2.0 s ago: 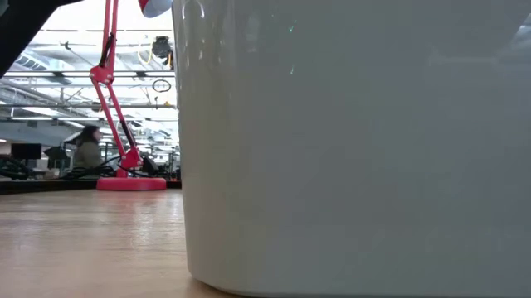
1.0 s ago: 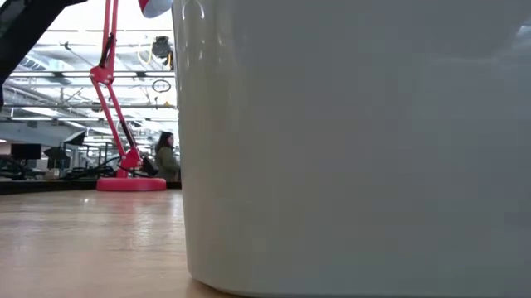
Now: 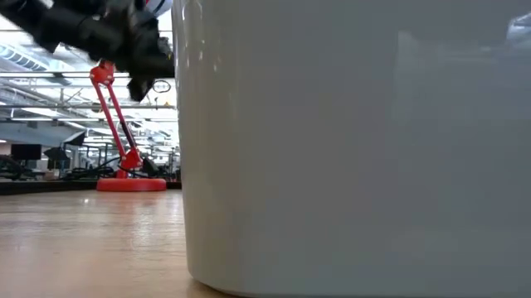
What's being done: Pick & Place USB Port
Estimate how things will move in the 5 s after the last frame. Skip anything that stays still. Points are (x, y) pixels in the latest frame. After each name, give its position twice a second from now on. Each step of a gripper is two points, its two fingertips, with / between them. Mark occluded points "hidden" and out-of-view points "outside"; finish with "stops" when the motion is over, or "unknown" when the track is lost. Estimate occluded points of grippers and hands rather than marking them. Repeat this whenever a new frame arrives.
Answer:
black robot gripper: (187, 70)/(186, 72) (154, 145)/(153, 146) (145, 114)/(144, 115) (137, 83)/(136, 85) (139, 85)/(138, 86) (132, 74)/(131, 76) (128, 70)/(127, 72) stops

